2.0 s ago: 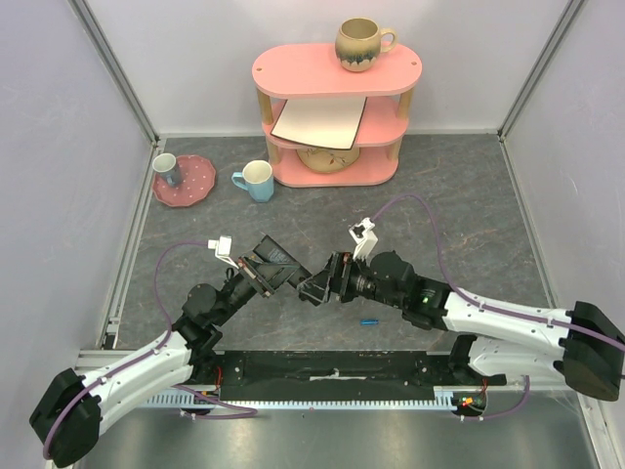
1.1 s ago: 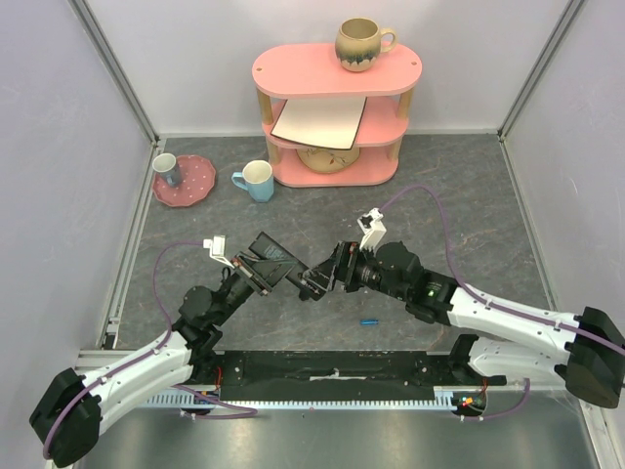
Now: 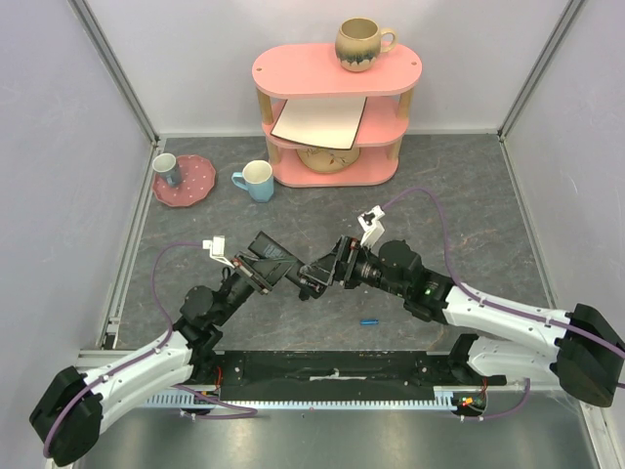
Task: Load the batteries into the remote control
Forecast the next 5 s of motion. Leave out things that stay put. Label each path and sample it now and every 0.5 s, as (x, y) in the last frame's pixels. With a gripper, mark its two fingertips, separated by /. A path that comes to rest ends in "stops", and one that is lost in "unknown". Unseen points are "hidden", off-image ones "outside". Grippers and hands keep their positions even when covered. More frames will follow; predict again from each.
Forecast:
black remote control: (287, 265) (292, 272) (296, 274) stops
robot's left gripper: (294, 256)/(295, 257) (298, 266)/(300, 266) (303, 264)/(305, 264) (306, 265)/(307, 265) (307, 266)/(308, 266) (306, 267)/(308, 267) (306, 267)/(308, 267) (305, 264)/(307, 263) stops
robot's right gripper: (303, 269)/(320, 270) (323, 247)/(331, 242) (305, 289)/(314, 277) (308, 294)/(317, 282) (308, 294)/(315, 285) (308, 293)/(312, 288) (311, 289)/(311, 289) (320, 280)/(320, 280) (315, 271)/(315, 271) (316, 274)/(316, 274) (316, 281)/(316, 281)

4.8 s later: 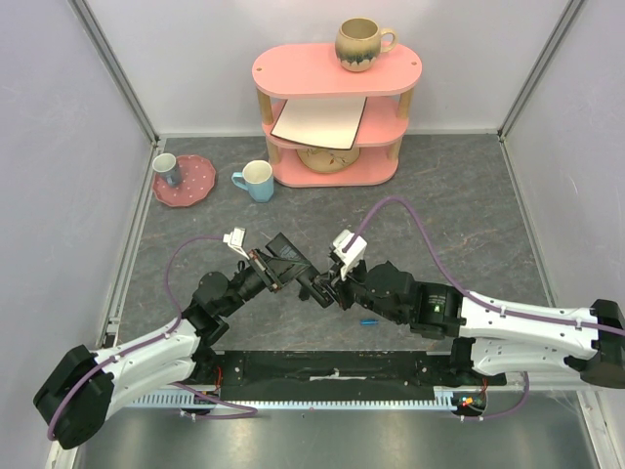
robot's right gripper: (318, 277)/(318, 277) (315, 284)/(315, 284) (312, 289)/(312, 289) (311, 292)/(311, 292) (306, 295)/(312, 288) (301, 295)/(313, 282) (301, 289)/(318, 273) (317, 255)/(345, 243) (312, 271)/(333, 267) (304, 277)/(319, 274) (304, 280)/(318, 277)

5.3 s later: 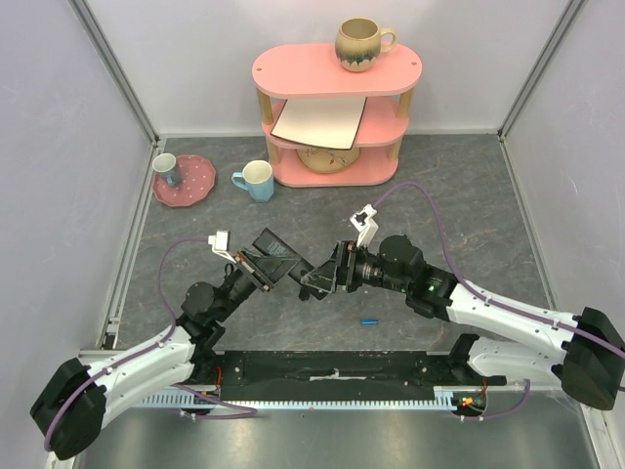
black remote control: (290, 264) (289, 264) (288, 263) (287, 264) (286, 266) (285, 275) (290, 281) (293, 278) stops
robot's left gripper: (299, 255)/(299, 255) (298, 255)/(298, 255) (296, 253)/(296, 253) (294, 251)/(294, 252) (292, 256)/(292, 256) (292, 266)/(293, 267) (298, 273)/(299, 273) (303, 272)/(304, 272) stops
robot's right gripper: (303, 279)/(318, 276) (305, 279)/(316, 277) (304, 279)/(311, 278) (303, 282)/(313, 280) (318, 246)/(337, 239) (339, 276)/(364, 269) (317, 267)/(334, 258) (311, 291)/(322, 278) (309, 299)/(318, 287) (308, 291)/(316, 282) (309, 289)/(315, 283)

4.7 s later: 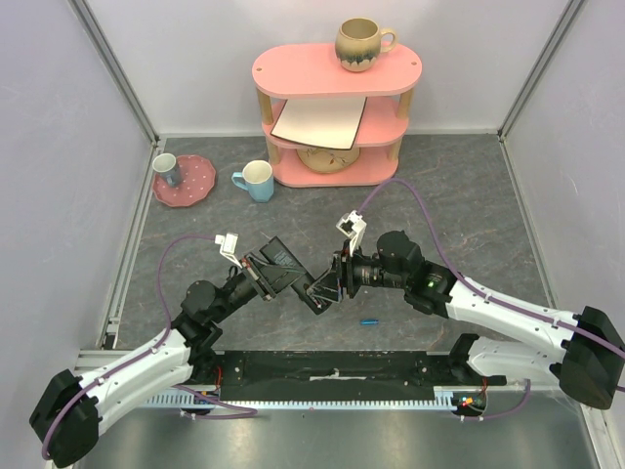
black remote control: (295, 276) (295, 276) (295, 274) (293, 273) (284, 277) (275, 283) (275, 285) (276, 286) (280, 289) (287, 290) (287, 290)
robot's left gripper: (304, 267)/(304, 268) (304, 267)/(304, 268) (306, 267)/(307, 267) (303, 264)/(304, 265) (292, 269)/(293, 270) (282, 274)/(282, 275) (283, 276)/(283, 277) (285, 279)/(285, 280) (288, 280)/(289, 281) (295, 282)/(296, 282) (293, 282)/(294, 283)
robot's right gripper: (308, 290)/(315, 282) (310, 289)/(315, 283) (310, 289)/(315, 284) (314, 275)/(330, 263) (340, 256)/(359, 253) (338, 263)/(357, 260) (342, 260)/(352, 259) (353, 262)/(353, 262) (362, 264)/(362, 264) (368, 275)/(368, 275) (367, 279)/(371, 278)

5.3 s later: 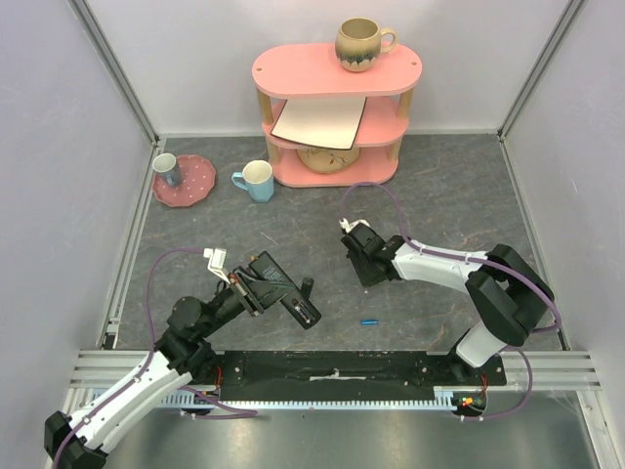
black remote control: (286, 290) (288, 286) (289, 281) (291, 277) stops
red battery: hidden hidden hidden (346, 249) (338, 276) (328, 290) (320, 292) (318, 290) (316, 289) (317, 290) (321, 294)
robot's left gripper: (293, 282)/(294, 283) (295, 283)/(295, 283) (296, 283)/(297, 284) (297, 269)/(298, 268) stops
robot's right gripper: (366, 281)/(371, 278) (367, 283)/(372, 281) (369, 283)/(369, 283) (349, 256)/(349, 256) (343, 289)/(343, 289) (333, 298)/(333, 298) (333, 299)/(333, 299) (329, 295)/(329, 295) (326, 292)/(326, 292) (322, 292)/(327, 286) (317, 290)/(325, 280)

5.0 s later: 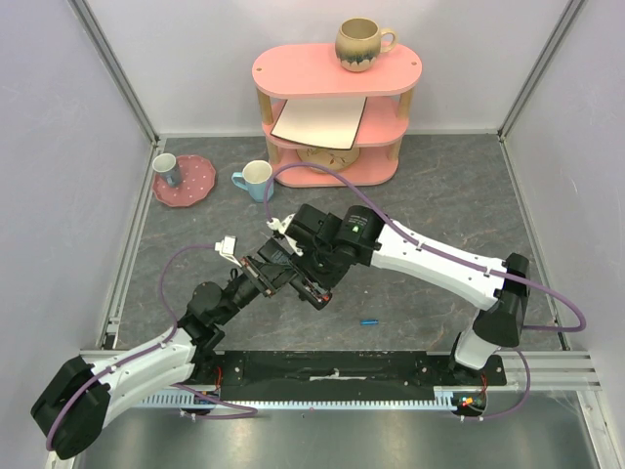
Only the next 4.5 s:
black remote control: (294, 274) (295, 276) (303, 282) stops
robot's left gripper: (301, 266)/(302, 265) (302, 267)/(302, 266) (309, 274)/(309, 273) (311, 275)/(311, 273) (311, 275)/(311, 273) (312, 277)/(312, 275) stops
robot's right gripper: (318, 291)/(326, 282) (322, 272)/(335, 261) (338, 266)/(357, 251) (336, 297)/(346, 279) (332, 309)/(338, 290) (332, 311)/(338, 293) (329, 311)/(335, 295) (326, 312)/(331, 297) (323, 315)/(326, 304) (320, 316)/(322, 308)

